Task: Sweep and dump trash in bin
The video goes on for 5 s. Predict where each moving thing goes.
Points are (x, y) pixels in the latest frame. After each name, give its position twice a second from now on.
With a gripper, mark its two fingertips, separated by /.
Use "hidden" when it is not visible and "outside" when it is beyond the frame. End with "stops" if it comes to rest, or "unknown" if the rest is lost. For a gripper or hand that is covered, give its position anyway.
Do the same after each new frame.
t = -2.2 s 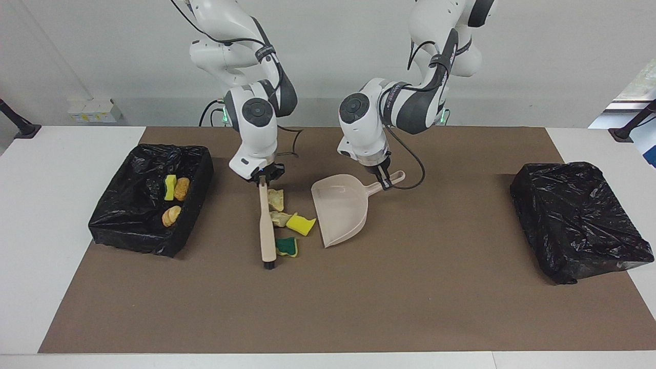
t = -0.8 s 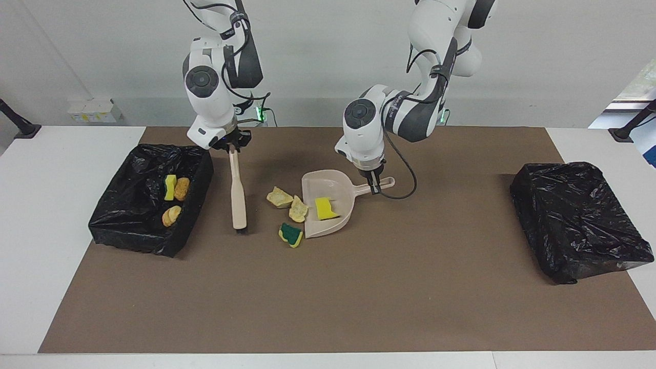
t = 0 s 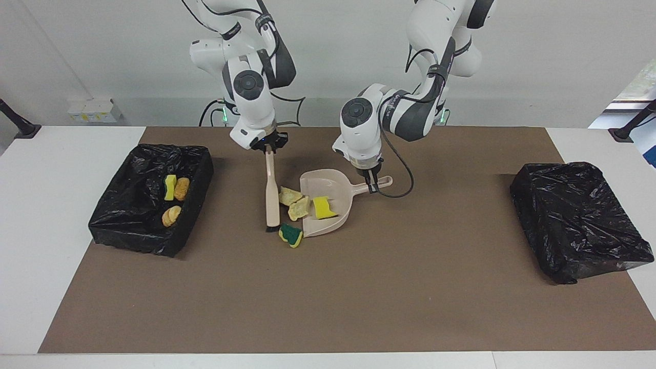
beige hand brush: (272, 193) (285, 198) (286, 213) (290, 226) (280, 223) (251, 208) (237, 200) (247, 206) (262, 215) (288, 202) (304, 186)
yellow sponge: (324, 207) (328, 213) (328, 213) (328, 213) (328, 213) (328, 213) (328, 213) (329, 214) (330, 216) (333, 210) (339, 208)
green and yellow sponge: (290, 235) (299, 240) (303, 241) (309, 244) (306, 243) (291, 235) (286, 232) (288, 232) (290, 232) (311, 226) (323, 216)
bread piece: (290, 196) (302, 194) (302, 194) (301, 195) (301, 195) (301, 195) (301, 195) (301, 196) (301, 197) (304, 196) (319, 187)
bread piece: (299, 208) (304, 214) (303, 214) (302, 214) (302, 214) (302, 214) (302, 214) (302, 215) (301, 216) (311, 209) (323, 200)
robot's right gripper: (285, 155)/(293, 154) (279, 158)/(287, 157) (266, 176)/(274, 174) (261, 201)/(268, 196) (240, 203)/(245, 197) (209, 191)/(214, 184) (199, 161)/(206, 156) (211, 177)/(219, 173) (241, 178)/(249, 175) (277, 155)/(284, 154) (296, 145)/(304, 144)

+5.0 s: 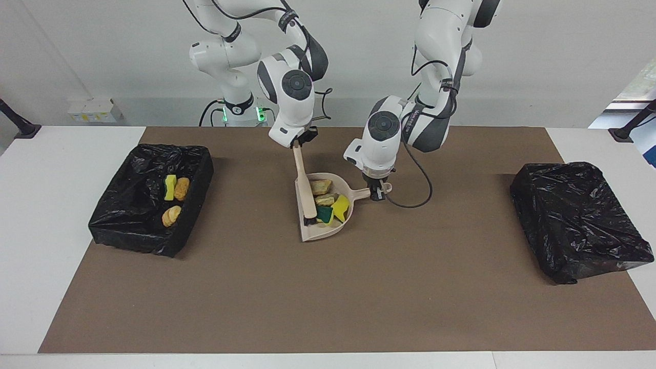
beige hand brush: (304, 186) (299, 188) (289, 189) (286, 184) (307, 174) (346, 162) (351, 163) stops
beige dustpan: (327, 205) (333, 207) (338, 208) (361, 203) (430, 194) (520, 186) (589, 178) (619, 180) (629, 182) (620, 170) (533, 185)
yellow sponge: (339, 208) (346, 212) (351, 215) (374, 212) (444, 205) (535, 195) (604, 184) (622, 187) (615, 194) (587, 196) (588, 196)
green and yellow sponge: (324, 215) (327, 222) (330, 227) (353, 223) (425, 215) (518, 208) (583, 200) (606, 207) (609, 219) (593, 228) (593, 228)
bread piece: (320, 187) (327, 188) (333, 190) (354, 185) (420, 175) (506, 168) (566, 162) (568, 179) (555, 199) stops
bread piece: (324, 200) (331, 203) (336, 205) (359, 201) (428, 192) (517, 183) (579, 176) (577, 197) (560, 220) stops
robot's left gripper: (372, 191)/(374, 199) (380, 196)/(382, 204) (389, 201)/(391, 210) (427, 196)/(429, 205) (526, 184)/(530, 193) (602, 170)/(607, 179) outside outside outside outside (571, 146)/(578, 155)
robot's right gripper: (297, 145)/(304, 144) (287, 149)/(296, 147) (269, 147)/(278, 145) (270, 140)/(279, 138) (316, 133)/(323, 132) (343, 123)/(351, 123) (345, 125)/(352, 125) (344, 130)/(353, 130) (328, 141)/(354, 142) (281, 162)/(310, 164) (215, 165)/(249, 165)

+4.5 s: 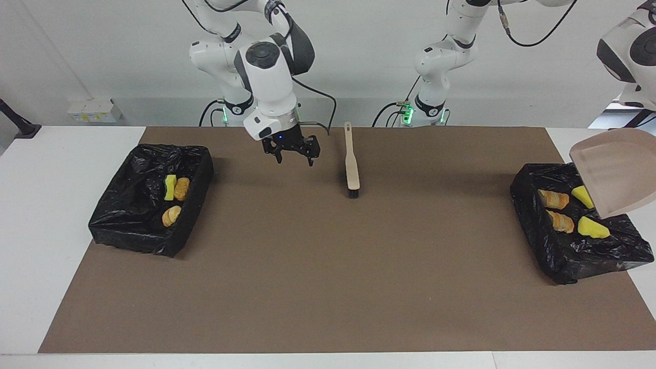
beige dustpan: (621, 170) (534, 185) (448, 199) (390, 231) (371, 250) (363, 250) stops
robot's left gripper: outside (572, 146)/(579, 155) (478, 156)/(486, 162) (406, 179)/(416, 182) (370, 203)/(380, 205) (390, 212)/(419, 213) (475, 197)/(509, 197) (494, 151)/(527, 149) (487, 149)/(521, 148) (504, 141)/(538, 138) (503, 141)/(538, 138)
robot's right gripper: (282, 162)/(310, 164) (215, 165)/(250, 165) (169, 163)/(208, 167) (170, 151)/(207, 156) (183, 135)/(217, 140) (184, 137)/(218, 142) (181, 139)/(216, 144) (180, 139)/(216, 144) (176, 137)/(212, 142) stops

